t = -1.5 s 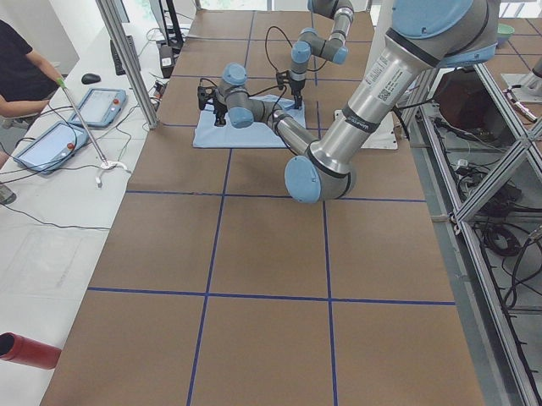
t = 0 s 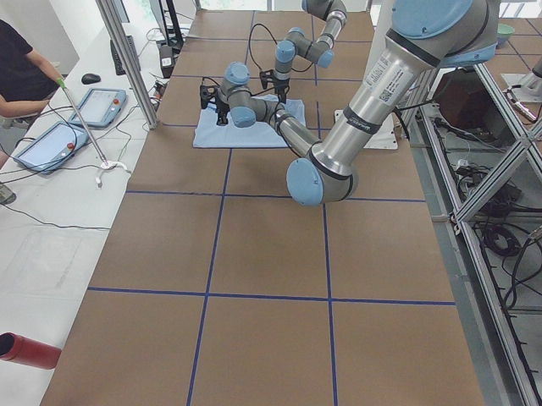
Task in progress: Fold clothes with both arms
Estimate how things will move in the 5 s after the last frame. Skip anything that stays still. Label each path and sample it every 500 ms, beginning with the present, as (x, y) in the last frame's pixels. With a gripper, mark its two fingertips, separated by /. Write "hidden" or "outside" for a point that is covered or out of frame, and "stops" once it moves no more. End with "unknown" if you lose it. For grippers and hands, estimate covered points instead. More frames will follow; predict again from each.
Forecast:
robot's left gripper: (219, 125)/(218, 114) (219, 126)/(219, 115) (221, 124)/(221, 113) (223, 122)/(222, 111) (224, 124)/(223, 113) (224, 124)/(223, 113) (224, 124)/(223, 113) (224, 124)/(223, 113) (224, 124)/(223, 113) (224, 124)/(223, 112) (239, 125)/(237, 114)
robot's right gripper: (281, 108)/(277, 94) (276, 99)/(272, 86) (276, 89)/(271, 76) (276, 98)/(278, 86) (286, 106)/(293, 98) (292, 108)/(299, 102) (293, 108)/(300, 101) (294, 108)/(300, 101) (295, 107)/(299, 103) (297, 105)/(298, 105) (298, 104)/(299, 103)

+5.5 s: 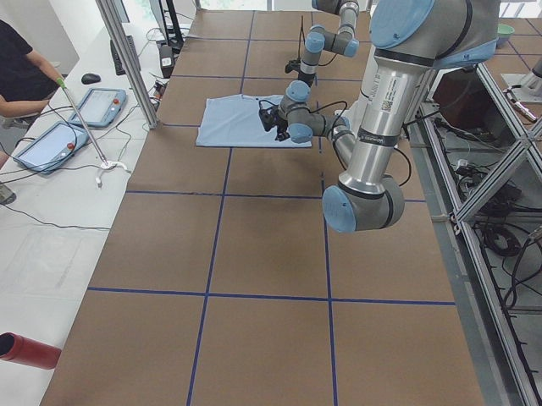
light blue shirt: (253, 122) (253, 122) (253, 122) (253, 122) (254, 122) (257, 121) (261, 120) (259, 120) (249, 122) (245, 122) (241, 122)
robot's left gripper: (276, 139)/(271, 128) (297, 145)/(292, 135) (307, 148)/(301, 138) (311, 149)/(305, 140) (312, 150)/(307, 141) (312, 144)/(312, 144) (318, 135)/(318, 135) (317, 116)/(317, 116) (284, 111)/(284, 111) (255, 119)/(255, 118) (230, 129)/(229, 128)
robot's right gripper: (300, 104)/(300, 104) (300, 104)/(301, 103) (300, 104)/(301, 103) (300, 104)/(301, 103) (300, 104)/(301, 103) (300, 104)/(300, 103) (304, 98)/(304, 97) (304, 91)/(305, 91) (277, 87)/(278, 87) (252, 93)/(253, 93) (233, 101)/(234, 101)

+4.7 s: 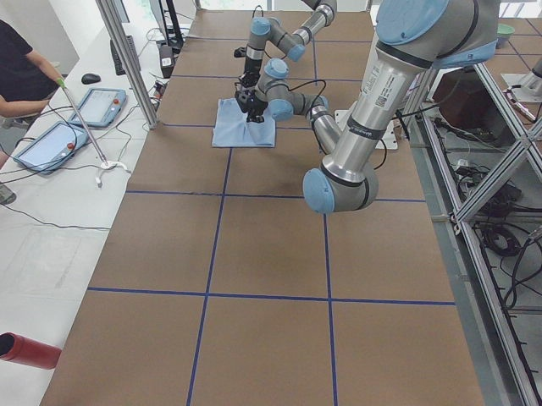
light blue shirt: (244, 123) (239, 121) (237, 120) (237, 119) (236, 118) (235, 116) (233, 114) stops
robot's left gripper: (247, 122)/(246, 122) (217, 134)/(217, 134) (214, 136)/(211, 120) (222, 132)/(219, 112) (222, 133)/(220, 113) (222, 133)/(219, 112) (222, 141)/(222, 121) (202, 176)/(211, 156) (169, 238)/(186, 215) (180, 270)/(192, 242) (207, 276)/(215, 246)
robot's right gripper: (246, 96)/(247, 96) (223, 102)/(226, 101) (214, 95)/(223, 91) (230, 109)/(236, 106) (223, 105)/(223, 105) (208, 82)/(208, 82) (211, 59)/(211, 59) (219, 31)/(219, 31) (248, 18)/(248, 18) (265, 18)/(265, 11) (264, 19)/(264, 12)

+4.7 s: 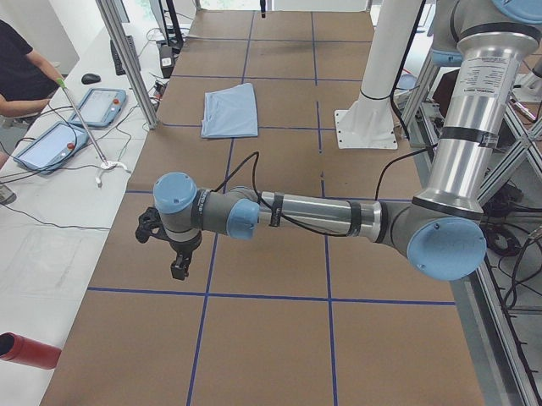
robot's left gripper: (185, 274)/(196, 245) (221, 276)/(229, 246) (232, 273)/(239, 244) (242, 279)/(249, 250) (243, 281)/(252, 253) (236, 277)/(248, 249) (233, 273)/(245, 245) (230, 270)/(242, 243) stops

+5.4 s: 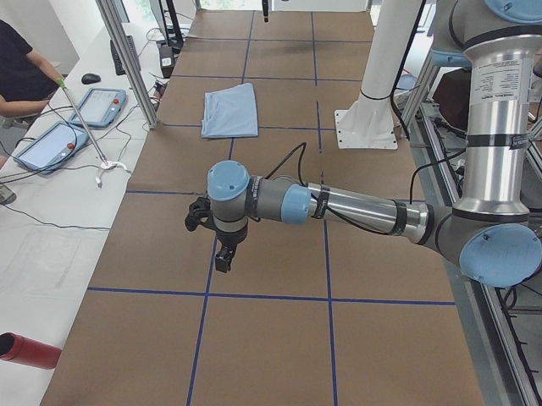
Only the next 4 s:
robot's left gripper: (227, 268)/(240, 241) (227, 268)/(239, 241) (227, 267)/(239, 241) (227, 268)/(239, 241) (227, 269)/(240, 242) (228, 269)/(240, 242) (231, 273)/(242, 245) (230, 282)/(241, 253) (228, 283)/(238, 254)
robot's right gripper: (268, 23)/(267, 16) (268, 23)/(267, 16) (267, 22)/(267, 16) (267, 22)/(266, 16) (268, 20)/(268, 13) (271, 16)/(271, 9) (271, 15)/(271, 8) (274, 14)/(274, 6) (275, 13)/(274, 5)

